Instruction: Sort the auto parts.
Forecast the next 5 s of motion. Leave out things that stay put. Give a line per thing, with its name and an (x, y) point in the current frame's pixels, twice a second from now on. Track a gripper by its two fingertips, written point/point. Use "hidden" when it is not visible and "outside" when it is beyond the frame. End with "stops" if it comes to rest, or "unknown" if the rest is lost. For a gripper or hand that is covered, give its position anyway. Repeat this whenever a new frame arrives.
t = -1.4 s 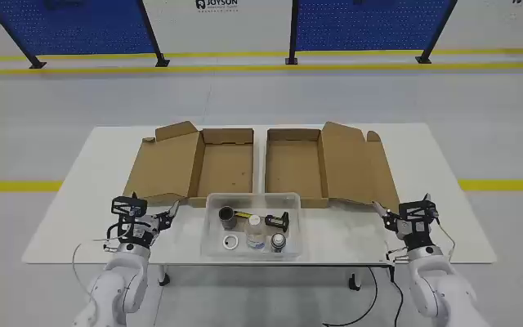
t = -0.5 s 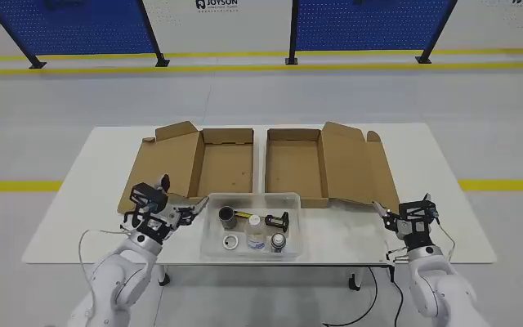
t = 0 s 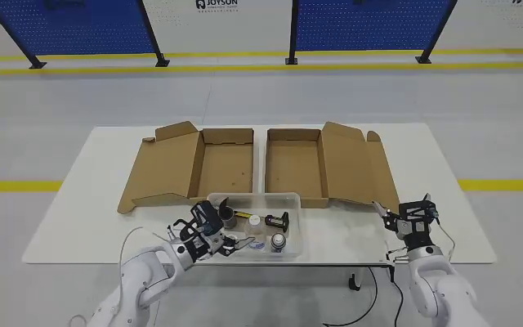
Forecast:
clear plastic water bottle: (256, 232) (256, 232) (256, 232) (256, 232) (256, 232) (257, 233) (260, 234) (261, 232) (260, 228) (257, 223) (252, 215)
robot's left gripper: (224, 196)/(254, 241) (239, 203)/(267, 244) (238, 203)/(266, 240) (237, 203)/(267, 239) (246, 206)/(274, 245) (253, 210)/(276, 244) (254, 210)/(276, 243) (258, 214)/(275, 237) (258, 210)/(275, 233) (253, 201)/(270, 226) (252, 200)/(268, 227)

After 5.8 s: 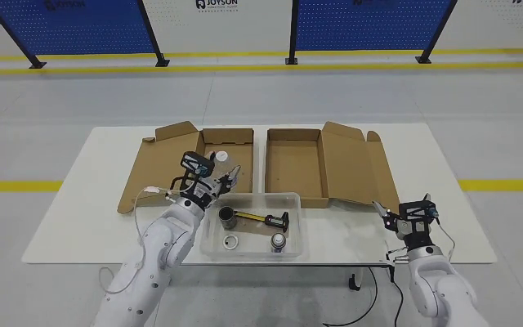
clear plastic water bottle: (223, 169) (221, 166) (217, 166) (214, 166) (213, 167) stops
robot's left gripper: (214, 154)/(239, 168) (210, 154)/(235, 163) (204, 153)/(228, 159) (202, 154)/(225, 159) (193, 154)/(230, 162) (188, 149)/(229, 161) (204, 168)/(242, 198) (225, 199)/(245, 225) (223, 197)/(238, 212) (220, 195)/(234, 209) (220, 200)/(231, 213)

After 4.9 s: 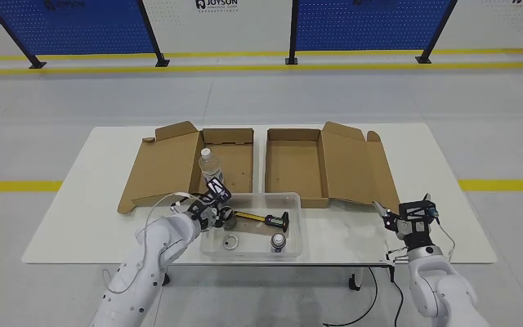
dark hollow cylinder: (227, 217) (229, 218) (230, 220) (233, 222) (233, 222) (233, 222) (233, 222) (234, 223) (234, 222) (235, 220) (244, 222)
robot's left gripper: (219, 198)/(231, 211) (221, 202)/(231, 215) (228, 207)/(237, 219) (229, 205)/(238, 216) (224, 200)/(236, 217) (224, 202)/(234, 218) (227, 204)/(235, 219) (229, 208)/(236, 222) (234, 215)/(234, 217) (234, 211)/(235, 213) (245, 219)/(245, 221)

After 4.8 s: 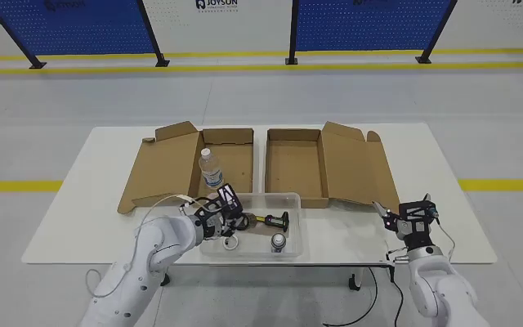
dark hollow cylinder: (242, 222) (248, 222) (258, 193) (250, 174) (239, 175) (238, 181) stops
robot's left gripper: (241, 213)/(242, 215) (242, 214)/(243, 216) (251, 185)/(252, 187) (244, 166)/(246, 167) (234, 167)/(235, 169) (233, 172)/(236, 175) (227, 163)/(246, 180) (223, 165)/(258, 197) (233, 189)/(264, 223) (236, 191)/(267, 226) (262, 210)/(288, 251)

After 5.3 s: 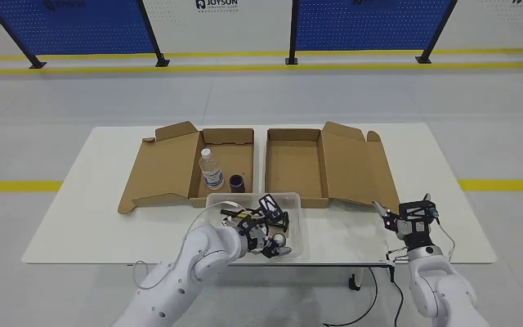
small dark can with white top: (278, 243) (278, 243) (278, 243) (277, 240) (280, 239) (279, 233) (273, 224) (250, 215) (225, 200) (205, 186) (198, 179)
robot's left gripper: (265, 214)/(290, 253) (273, 222)/(289, 248) (273, 225)/(289, 251) (275, 228)/(287, 246) (279, 230)/(289, 247) (280, 224)/(290, 240) (273, 214)/(283, 230) (246, 206)/(259, 221) (207, 188)/(223, 198) (200, 177)/(217, 185) (190, 168)/(206, 176)

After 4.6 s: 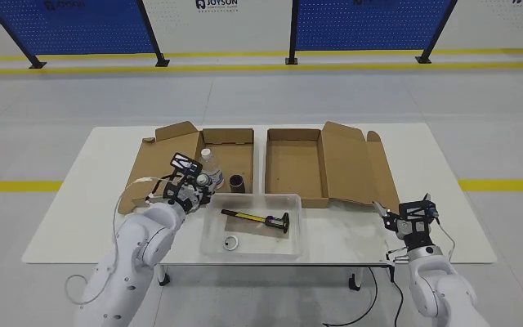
robot's left gripper: (199, 175)/(215, 183) (191, 169)/(207, 176) (195, 172)/(210, 179) (197, 174)/(211, 181) (199, 177)/(213, 184) (193, 178)/(217, 189) (185, 170)/(221, 188) (180, 166)/(223, 184) (133, 182)/(186, 192) (115, 190)/(170, 195) (115, 190)/(170, 195)
robot's right gripper: (379, 200)/(434, 196) (379, 200)/(434, 196) (379, 200)/(434, 196) (379, 200)/(434, 196) (379, 200)/(434, 196) (379, 200)/(434, 196) (379, 200)/(434, 196) (379, 200)/(434, 196) (379, 200)/(434, 196) (379, 200)/(434, 196) (353, 197)/(404, 182)

